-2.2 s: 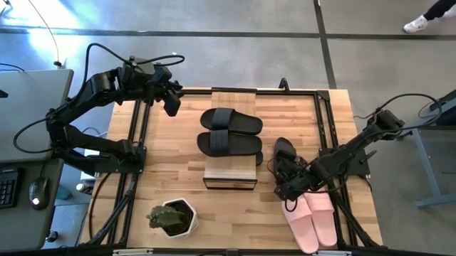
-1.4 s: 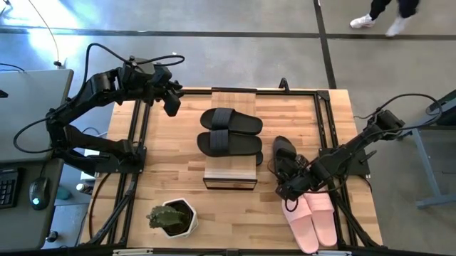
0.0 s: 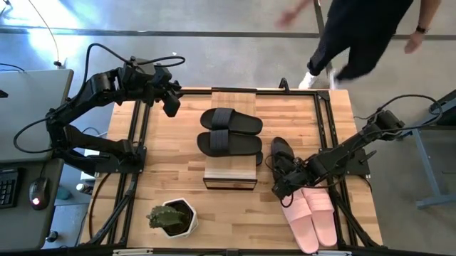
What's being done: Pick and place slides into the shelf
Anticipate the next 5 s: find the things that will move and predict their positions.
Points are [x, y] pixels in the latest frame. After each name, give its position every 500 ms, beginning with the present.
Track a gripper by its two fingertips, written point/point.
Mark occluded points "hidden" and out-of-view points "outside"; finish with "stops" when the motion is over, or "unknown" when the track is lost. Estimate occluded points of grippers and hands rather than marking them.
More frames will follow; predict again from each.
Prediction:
robot's right gripper: [275, 183]/[281, 175] [274, 185]/[283, 174] [292, 190]/[299, 184] [301, 182]/[302, 181] [299, 180]/[301, 179] [294, 174]/[296, 174] [293, 172]/[294, 172] [293, 173]/[294, 172] [293, 173]/[295, 173] [293, 174]/[294, 173] [289, 172]/[291, 171]

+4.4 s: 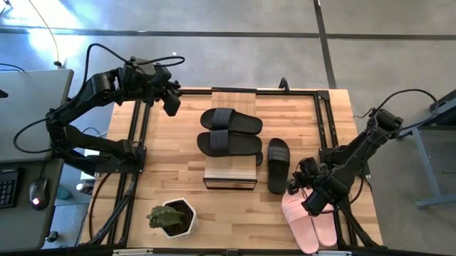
black slide sandal: [279, 166] [279, 166] [279, 166] [279, 166] [280, 163] [282, 154] [279, 150] [275, 146] stops
robot's right gripper: [293, 174]/[295, 173] [288, 173]/[290, 172] [288, 169]/[290, 168] [282, 168]/[283, 168] [287, 161]/[288, 161] [290, 150]/[291, 150] [283, 142]/[284, 142] [275, 140]/[275, 140] [285, 137]/[285, 137] [305, 151]/[305, 151] [302, 154]/[302, 154]

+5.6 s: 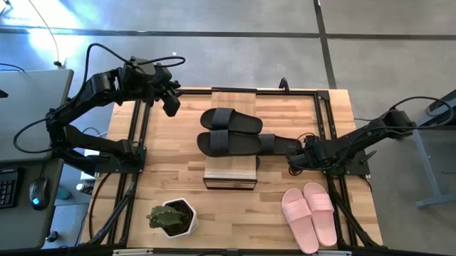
black slide sandal: [274, 145] [274, 145] [272, 144] [264, 140] [254, 136] [247, 134] [243, 131] stops
robot's right gripper: [302, 154]/[302, 154] [302, 150]/[302, 150] [302, 151]/[302, 151] [290, 145]/[290, 145] [279, 138]/[279, 138] [269, 134]/[269, 134] [273, 131]/[273, 131] [274, 131]/[274, 131] [269, 130]/[269, 130] [267, 133]/[267, 133] [277, 145]/[277, 145]

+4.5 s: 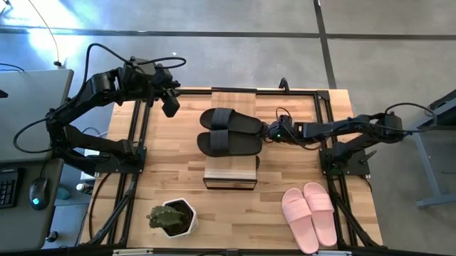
robot's left gripper: [180, 85]/[184, 91] [184, 92]/[187, 97] [180, 103]/[182, 108] [167, 106]/[169, 109] [153, 129]/[157, 131] [171, 148]/[175, 150] [186, 150]/[188, 151] [190, 150]/[192, 151] [187, 152]/[190, 153] [194, 152]/[197, 153] [195, 153]/[197, 154]
robot's right gripper: [267, 133]/[267, 133] [277, 145]/[277, 145] [279, 161]/[279, 161] [284, 171]/[284, 171] [283, 174]/[285, 173] [273, 175]/[274, 175] [260, 169]/[260, 169] [255, 166]/[255, 166] [258, 160]/[258, 160] [264, 159]/[264, 159] [269, 167]/[269, 167]

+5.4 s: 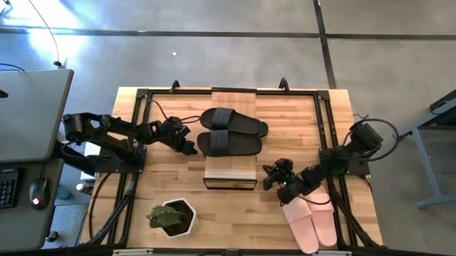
robot's left gripper: [196, 154]/[198, 155] [196, 154]/[199, 155] [198, 153]/[200, 153] [200, 145]/[203, 146] [202, 145]/[205, 145] stops
robot's right gripper: [263, 167]/[263, 167] [255, 164]/[255, 164] [254, 158]/[254, 158] [255, 155]/[255, 155] [258, 148]/[258, 148] [266, 147]/[266, 147] [280, 142]/[280, 142] [280, 131]/[280, 131] [277, 129]/[277, 129] [271, 133]/[271, 133] [266, 129]/[266, 129]

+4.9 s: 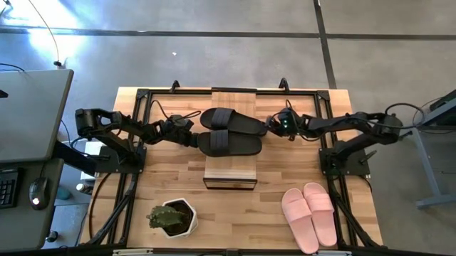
robot's left gripper: [204, 144]/[206, 145] [204, 143]/[207, 143] [204, 142]/[207, 143] [204, 142]/[207, 143] [205, 142]/[207, 142] [205, 142]/[207, 142] [207, 135]/[209, 136] [204, 138]/[206, 139] [203, 138]/[206, 138] [196, 135]/[199, 135] [193, 135]/[195, 135]
robot's right gripper: [267, 129]/[267, 129] [263, 127]/[263, 127] [263, 122]/[263, 122] [267, 135]/[267, 135] [260, 155]/[260, 155] [255, 157]/[255, 157] [255, 151]/[255, 151] [256, 149]/[256, 149] [261, 149]/[261, 149] [269, 146]/[269, 146] [274, 153]/[274, 153]

